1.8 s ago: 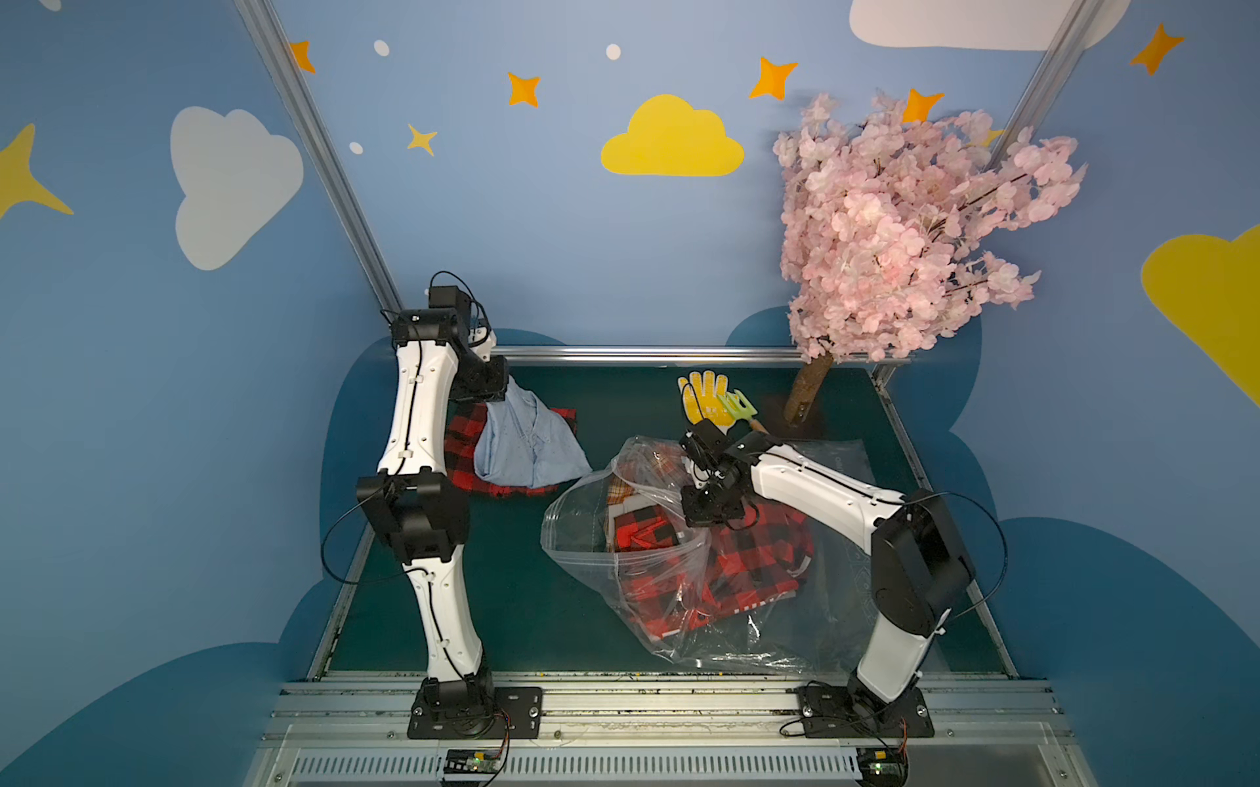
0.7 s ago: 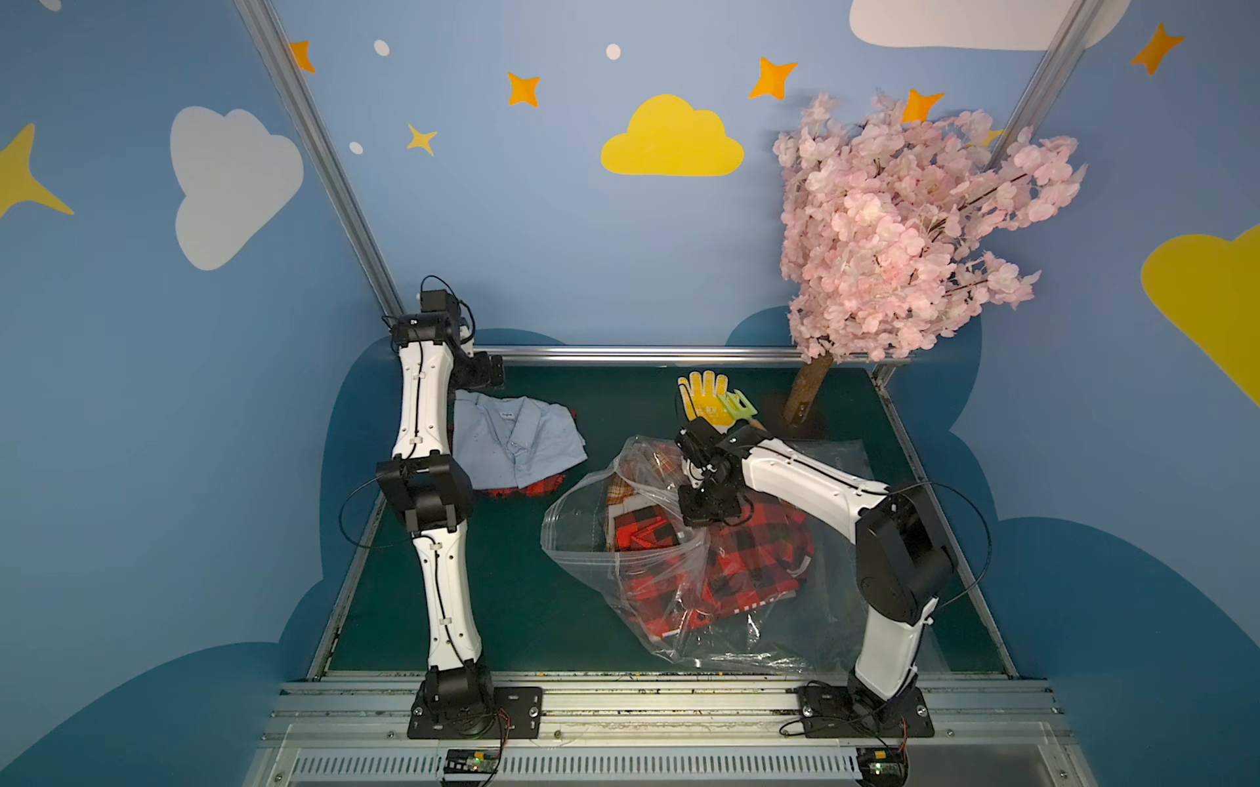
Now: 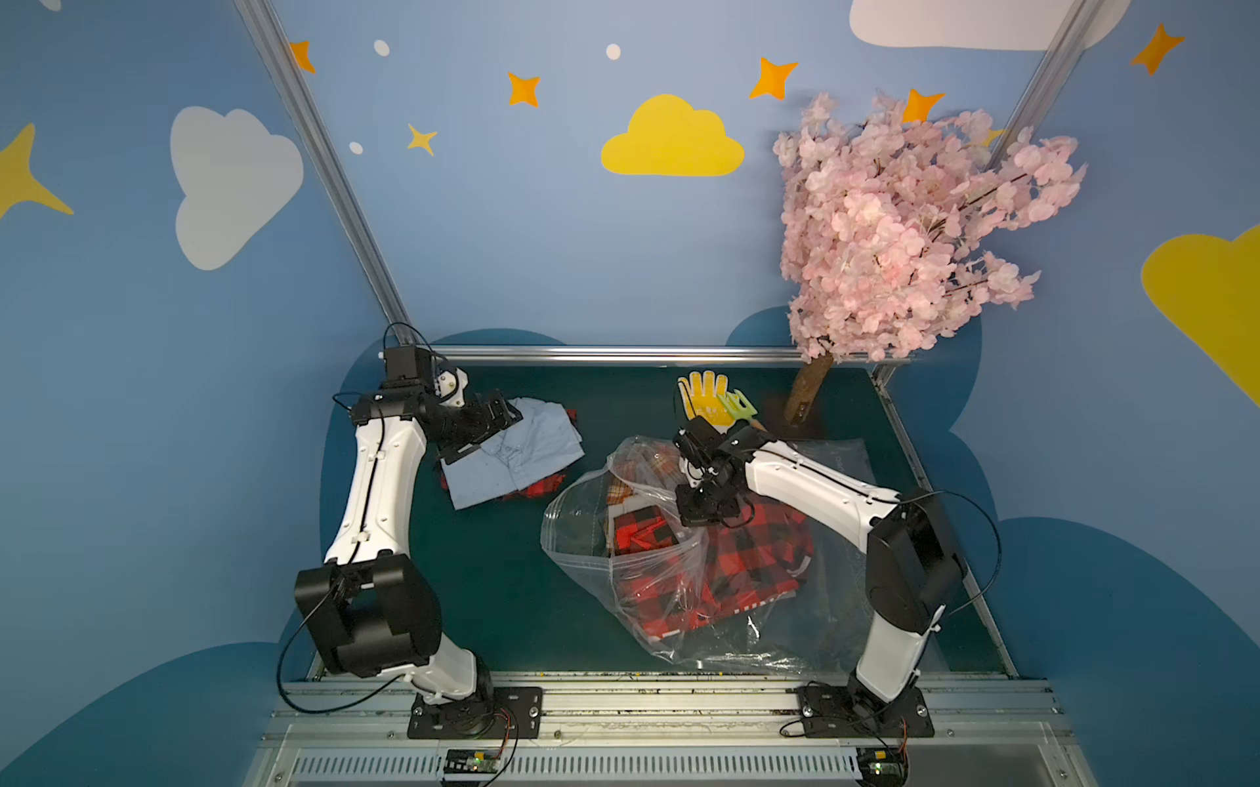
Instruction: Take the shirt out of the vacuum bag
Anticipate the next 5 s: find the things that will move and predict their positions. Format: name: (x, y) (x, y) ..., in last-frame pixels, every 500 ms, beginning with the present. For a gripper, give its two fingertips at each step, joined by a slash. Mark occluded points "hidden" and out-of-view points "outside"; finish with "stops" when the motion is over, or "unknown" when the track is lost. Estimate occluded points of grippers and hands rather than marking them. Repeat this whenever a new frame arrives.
red and black plaid shirt: (711, 563) (711, 563) (712, 565) (714, 568) (714, 569) (713, 570) (717, 578) (720, 583) (722, 585) (719, 580) (720, 567)
left gripper: (506, 399)/(522, 419) (571, 467)/(581, 487) (613, 534)/(616, 554) (632, 571)/(629, 590) (636, 563)/(633, 580) (621, 541)/(621, 559) (622, 541)/(620, 559) (638, 568)/(633, 587) (649, 586)/(641, 605) (643, 569)/(633, 588) (635, 540)/(625, 559)
right gripper: (681, 515)/(687, 523) (681, 514)/(687, 522) (681, 516)/(687, 524) (680, 519)/(686, 527) (679, 519)/(685, 527) (678, 522)/(683, 530) (673, 529)/(679, 537) (671, 532)/(677, 539) (671, 535)/(677, 543) (682, 534)/(688, 544) (742, 521)/(750, 536)

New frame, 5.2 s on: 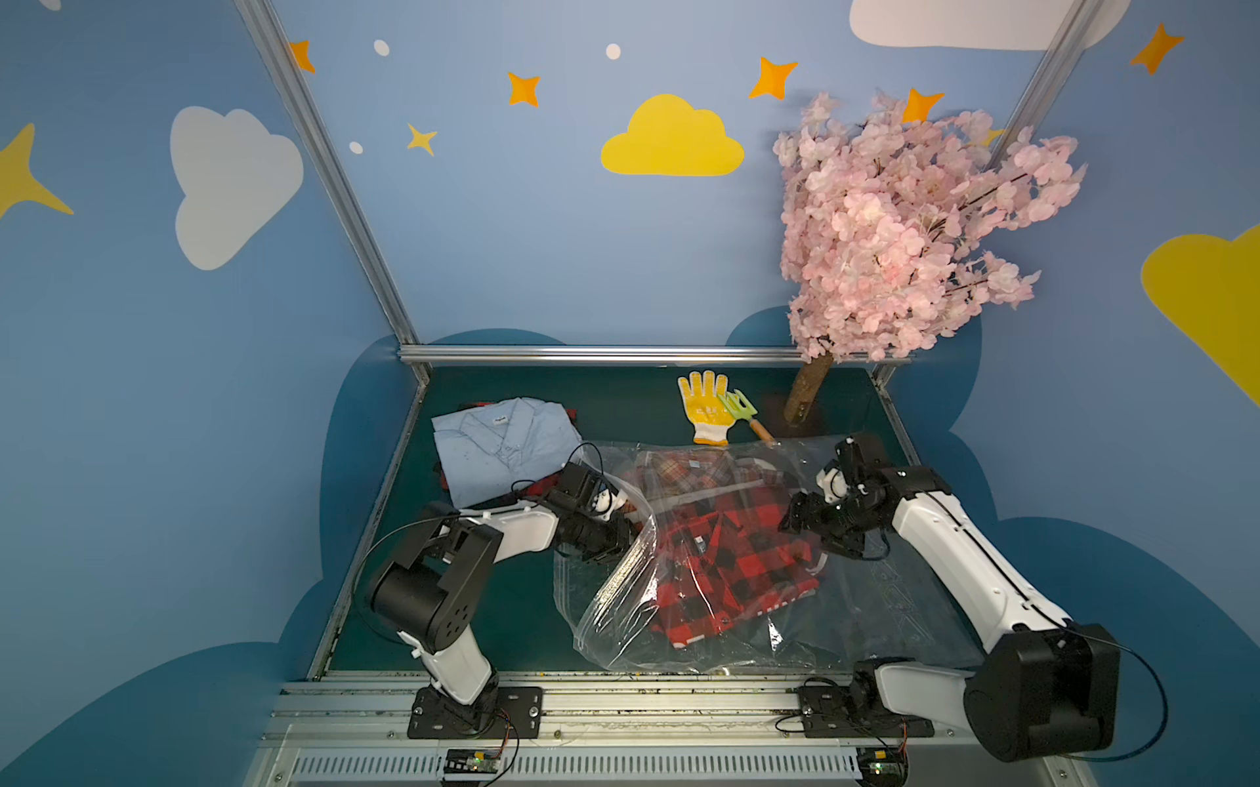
left gripper: (638, 531)/(628, 551) (636, 550)/(626, 570) (626, 582)/(613, 601) (624, 585)/(610, 605) (634, 575)/(620, 595) (642, 573)/(628, 592) (646, 584)/(632, 604) (665, 584)/(654, 604) (660, 584)/(648, 604) (660, 570)/(650, 588) (646, 565)/(638, 582)
right gripper: (782, 519)/(791, 535) (775, 552)/(788, 566) (767, 557)/(781, 571) stops

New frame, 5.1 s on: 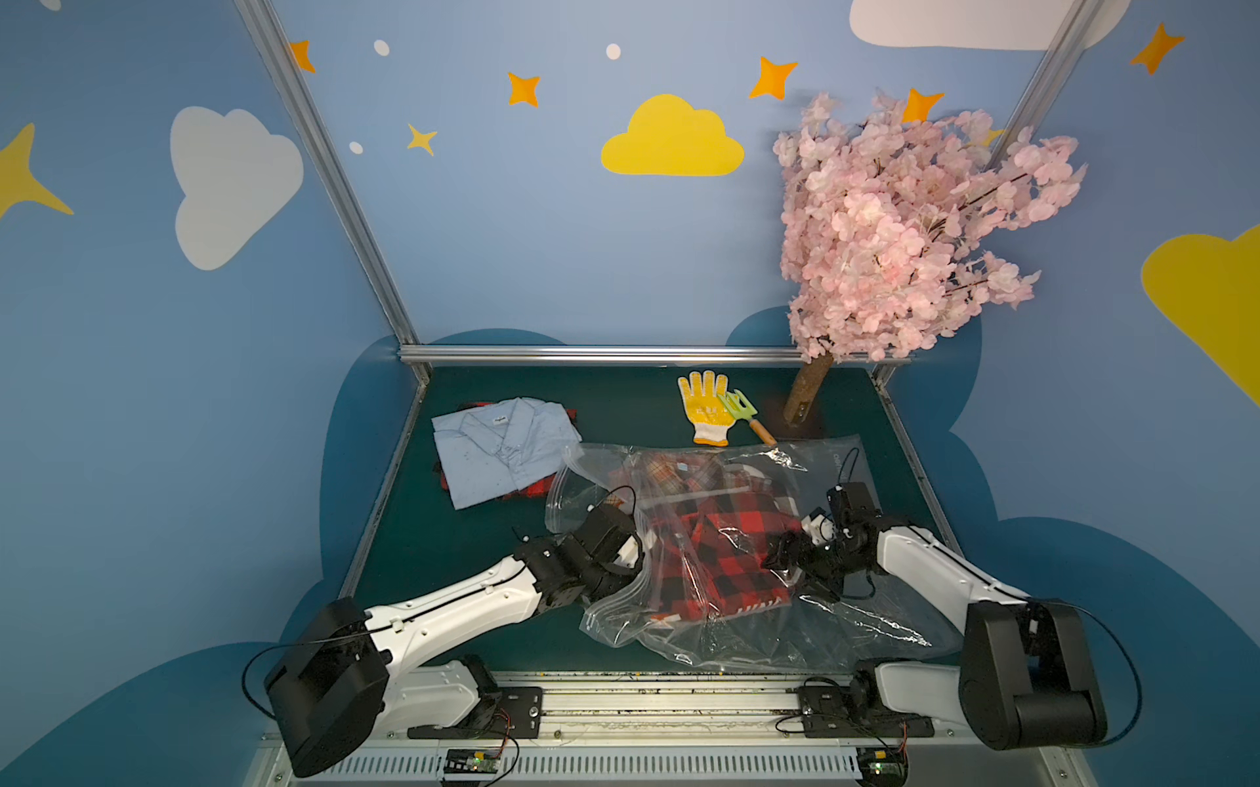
red and black plaid shirt: (715, 559) (711, 553) (703, 559) (703, 565) (689, 564) (670, 563) (652, 563) (614, 553) (571, 523) (534, 456) (526, 404)
left gripper: (644, 565)/(636, 580) (634, 563)/(628, 575) (616, 575)/(610, 584) (616, 590)/(610, 600) (602, 591)/(597, 599) (586, 587)/(583, 595) (571, 582)/(569, 590) (539, 551)/(538, 559) (508, 504)/(510, 512) (489, 443)/(491, 451) (479, 370)/(481, 378)
right gripper: (762, 559)/(776, 573) (774, 553)/(787, 567) (780, 553)/(793, 567) (780, 553)/(793, 567) (786, 551)/(801, 567) (788, 549)/(807, 567) (791, 547)/(813, 567) (794, 543)/(817, 565) (795, 535)/(821, 561) stops

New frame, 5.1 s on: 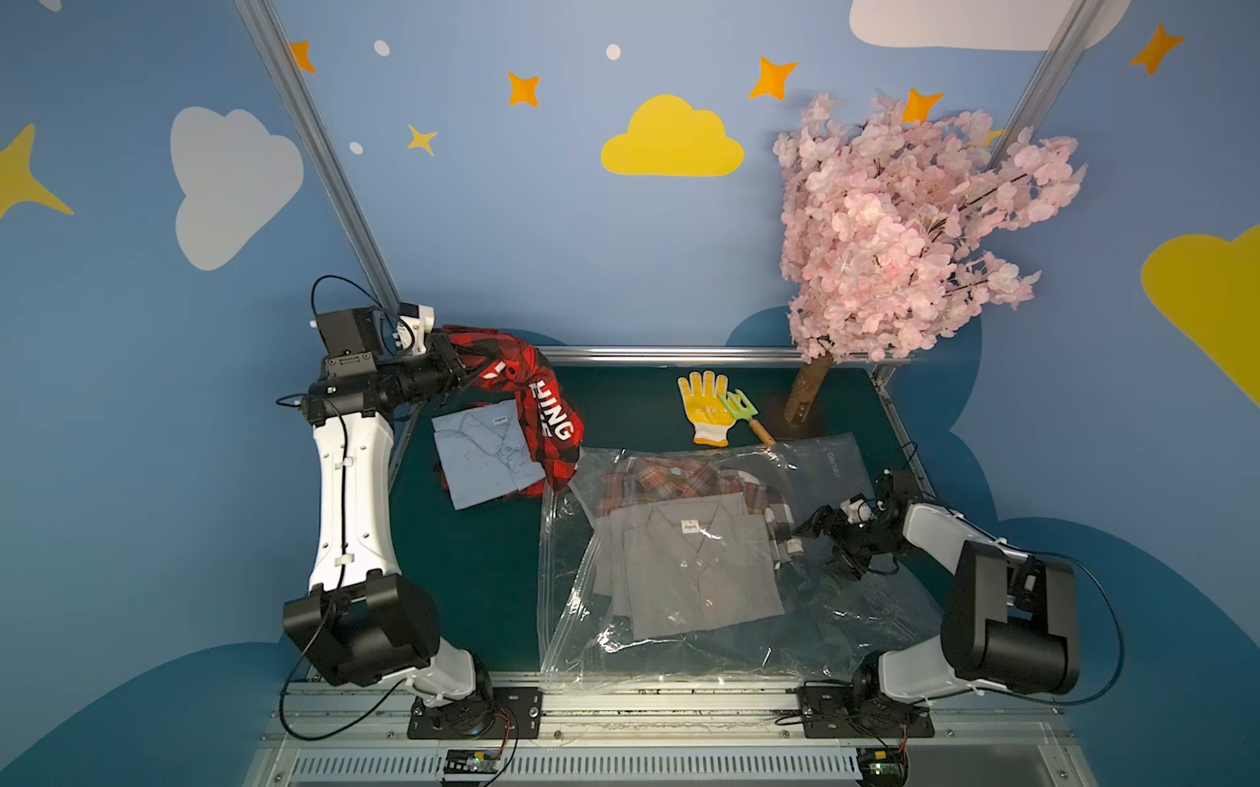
red and black plaid shirt: (526, 397) (526, 402) (526, 411) (524, 424) (519, 445) (517, 454) stops
gray shirt: (689, 565) (689, 565) (689, 565) (689, 565) (689, 565) (689, 565) (689, 565) (694, 566) (707, 565) (719, 563) (721, 563)
left gripper: (478, 360)/(480, 368) (473, 375)/(474, 383) (468, 396)/(468, 404) (464, 420)/(464, 428) (453, 461)/(450, 470) (493, 457)/(489, 472) (553, 436)/(549, 457) (606, 501)/(590, 521) (615, 521)/(597, 543) (600, 519)/(584, 541) (606, 548)/(588, 569)
right gripper: (795, 531)/(821, 559) (788, 527)/(814, 555) (780, 523)/(807, 552) (776, 520)/(803, 550) (774, 518)/(802, 547) (755, 516)/(784, 541) (730, 514)/(761, 534) (693, 541)/(724, 548) (704, 539)/(734, 546) (721, 527)/(753, 538) (724, 520)/(756, 534)

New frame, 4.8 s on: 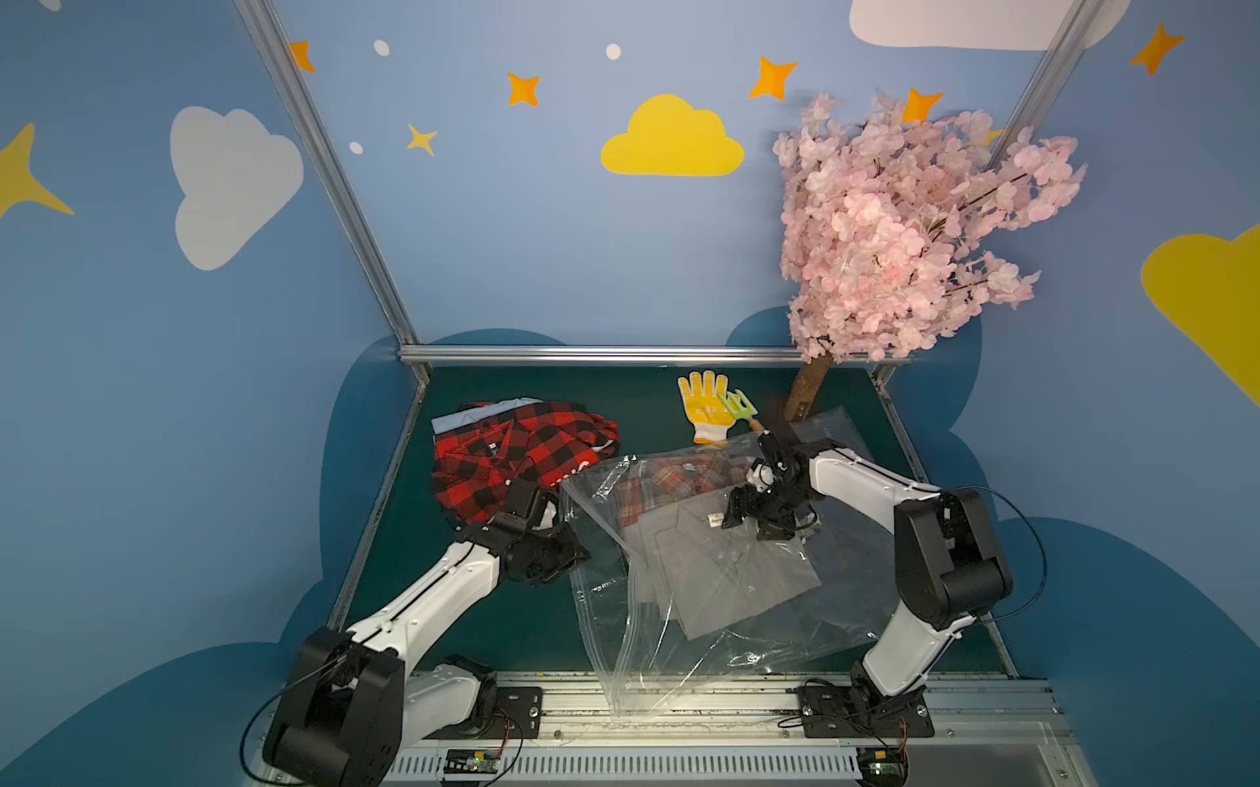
left gripper: (589, 551)/(571, 573) (629, 544)/(612, 566) (648, 555)/(632, 580) (656, 571)/(640, 604) (661, 576)/(642, 612) (667, 578)/(648, 613) (671, 569)/(655, 601) (674, 560)/(659, 592) (669, 577)/(652, 609) (672, 585)/(654, 616) (683, 570)/(668, 596)
right gripper: (722, 523)/(754, 537) (727, 516)/(758, 530) (730, 530)/(763, 544) (730, 537)/(764, 551) (729, 540)/(763, 554) (728, 542)/(761, 555) (735, 538)/(768, 553) (753, 529)/(786, 547) (756, 534)/(789, 553) (758, 539)/(791, 558) (756, 545)/(790, 564)

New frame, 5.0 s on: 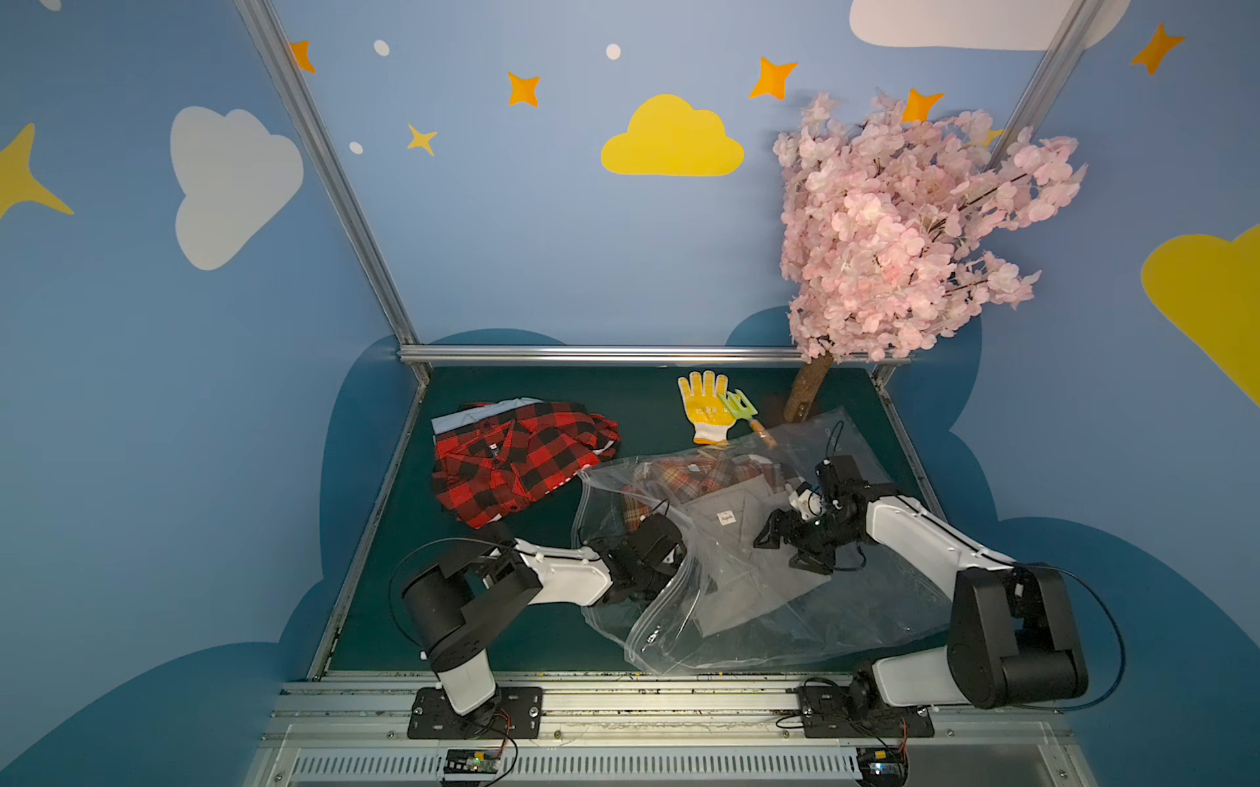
gray shirt: (738, 559) (728, 557) (712, 561) (667, 557) (570, 488) (523, 429) (512, 397) (510, 435) (502, 445) stops
left gripper: (683, 569)/(669, 594) (665, 573)/(656, 588) (654, 568)/(647, 580) (632, 561)/(628, 569) (555, 479)/(552, 487) (515, 419)/(513, 427) (500, 392)/(498, 400) (480, 428)/(478, 438) (465, 409)/(470, 431) (532, 484)/(522, 512) (602, 522)/(585, 551)
right gripper: (756, 545)/(790, 565) (756, 545)/(790, 565) (773, 535)/(802, 555) (778, 537)/(805, 557) (773, 534)/(801, 554) (770, 530)/(798, 550) stops

